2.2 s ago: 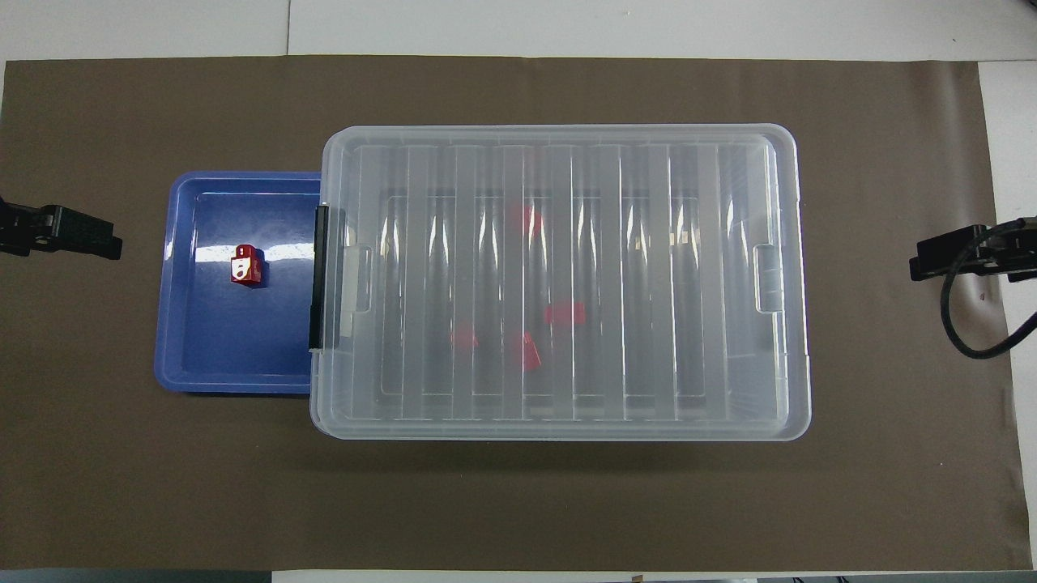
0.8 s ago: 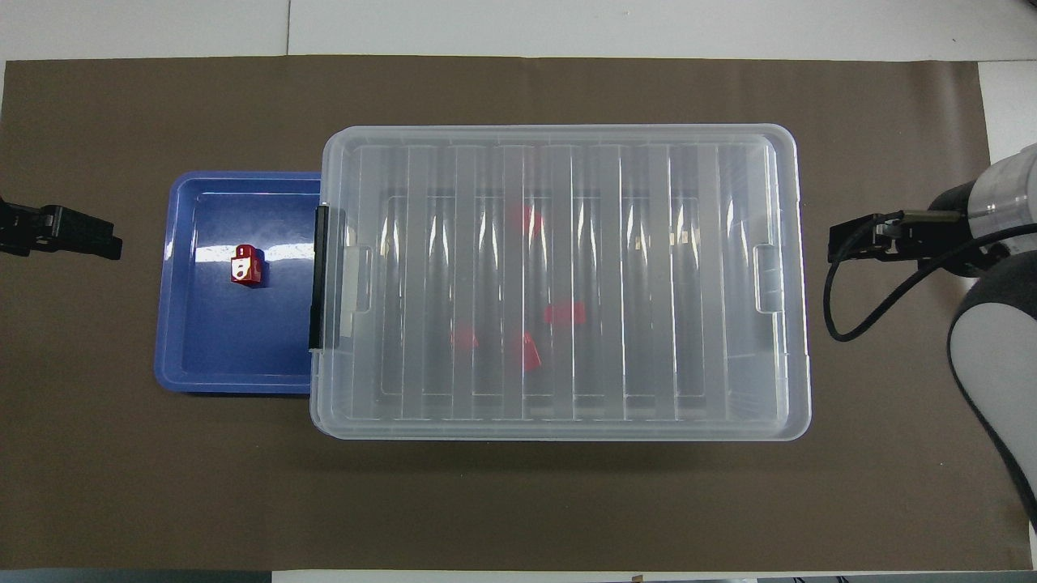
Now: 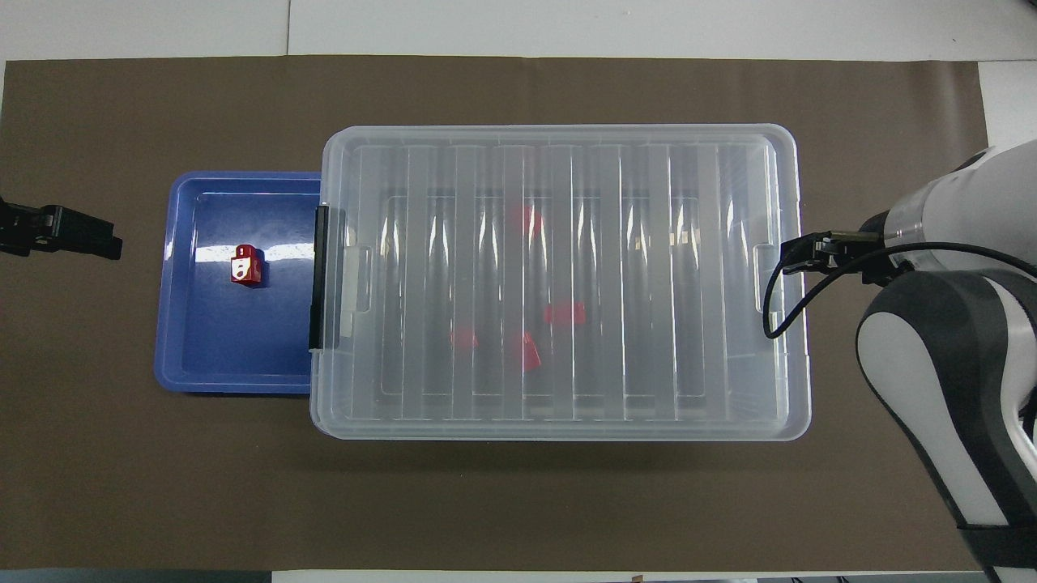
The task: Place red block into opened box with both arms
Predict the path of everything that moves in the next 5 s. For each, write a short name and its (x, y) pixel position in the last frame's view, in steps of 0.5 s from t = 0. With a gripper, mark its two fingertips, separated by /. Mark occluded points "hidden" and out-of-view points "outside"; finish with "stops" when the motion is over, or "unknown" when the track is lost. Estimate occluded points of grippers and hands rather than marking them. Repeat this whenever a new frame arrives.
clear ribbed plastic lid: (561, 280) (561, 280) (578, 280) (597, 280) (615, 280) (639, 281) (674, 283) (693, 283) (711, 283) stops
red block: (246, 266) (246, 266) (246, 266) (246, 266) (246, 266) (246, 266) (246, 266) (246, 265) (242, 262) (230, 242) (278, 241)
robot's left gripper: (106, 246)/(20, 244) (106, 247)/(21, 246) (108, 247)/(23, 245) (148, 233)/(71, 232) (209, 237)/(144, 236) (248, 252)/(190, 251) (267, 263)/(210, 264) (263, 262)/(219, 263) (247, 259)/(227, 259) (199, 233)/(174, 234) (312, 237)/(285, 238)
robot's right gripper: (856, 272)/(786, 264) (848, 279)/(780, 271) (864, 285)/(797, 275) (886, 280)/(819, 273) (907, 280)/(840, 274) (942, 281)/(874, 277) (966, 281)/(898, 279) (981, 279)/(913, 280) (1004, 279)/(935, 280) (1012, 268)/(941, 271) outside/(1010, 266)

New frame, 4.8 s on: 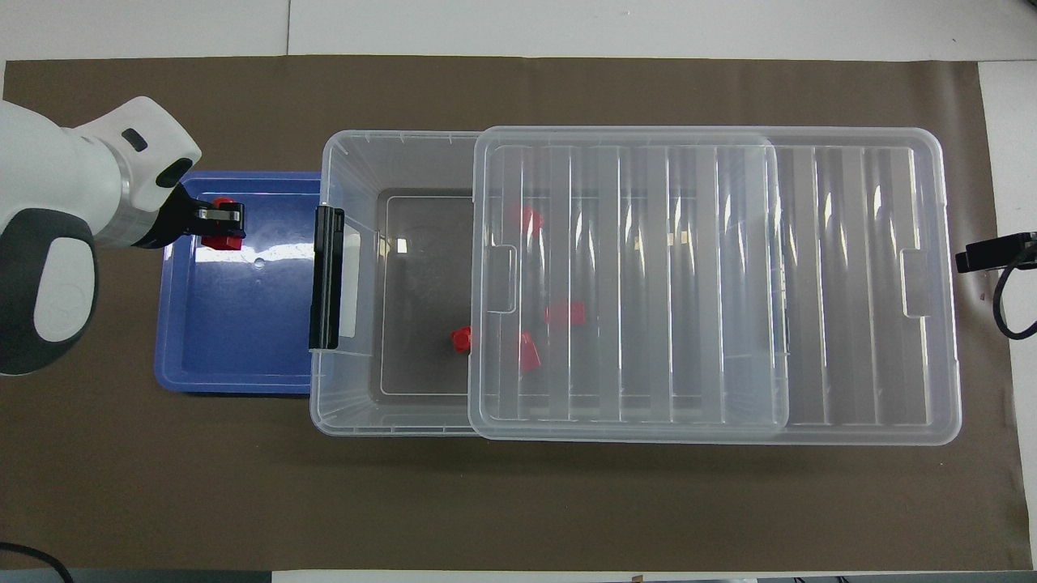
red block: (222, 225) (334, 256) (398, 270) (416, 272) (435, 278) stops
robot's left gripper: (230, 224)/(204, 224) (366, 255)/(340, 255) (411, 263)/(387, 264) (423, 266)/(402, 267) (440, 273)/(420, 273) (450, 267)/(410, 268) (436, 267)/(372, 268) (393, 270)/(320, 274) (280, 239)/(202, 244) (208, 238)/(126, 242) (158, 243)/(76, 245)
robot's right gripper: outside/(963, 262) outside/(1022, 276) outside/(980, 271) outside/(980, 271) outside/(980, 272) outside/(979, 272) outside/(979, 272) outside/(993, 268) (1020, 286)/(1019, 286) (981, 288)/(981, 288) (951, 281)/(950, 281)

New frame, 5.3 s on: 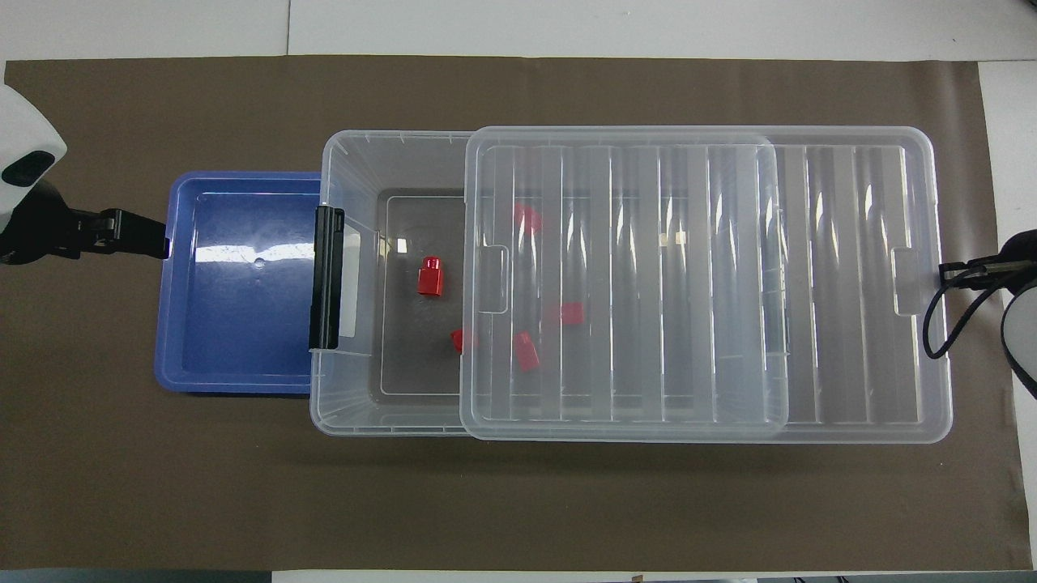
clear ribbed plastic lid: (703, 283) (676, 280) (628, 280) (613, 280) (594, 280) (576, 281) (570, 282) (566, 282) stops
robot's left gripper: (148, 245)/(64, 248) (131, 249)/(47, 255) stops
robot's right gripper: (933, 278)/(933, 278) (903, 274)/(902, 274) (865, 276)/(864, 275) (847, 276)/(847, 276) (834, 277)/(834, 277) (812, 278)/(811, 278) (812, 279)/(811, 279) (806, 280)/(805, 280) (805, 280)/(804, 280) (857, 275)/(856, 275) (949, 291)/(889, 287)

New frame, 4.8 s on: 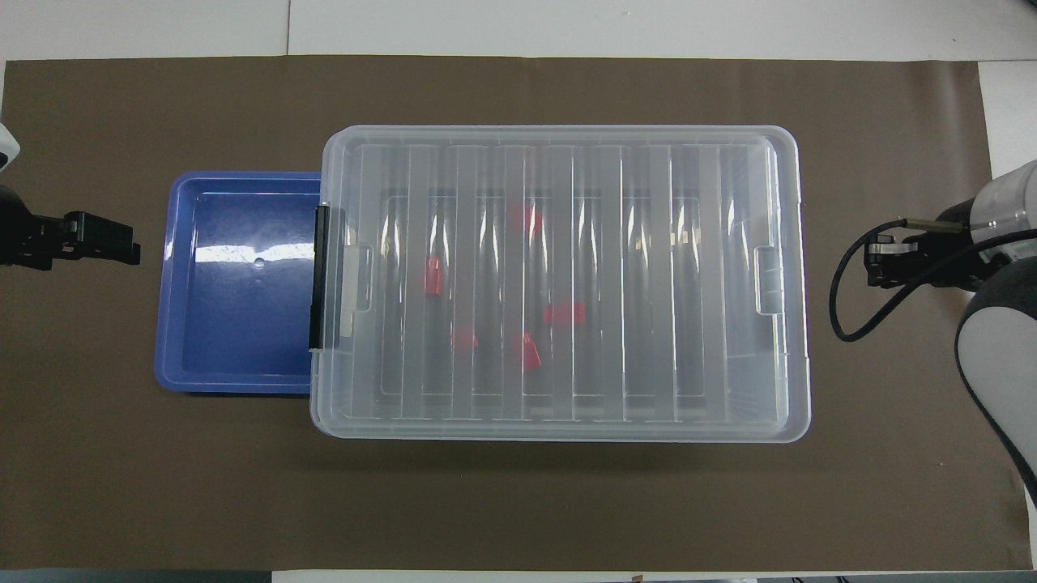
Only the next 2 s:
robot's right gripper: (906, 282)/(882, 278) (993, 291)/(905, 284) (1013, 291)/(923, 285) (1013, 288)/(925, 282) outside/(952, 285)

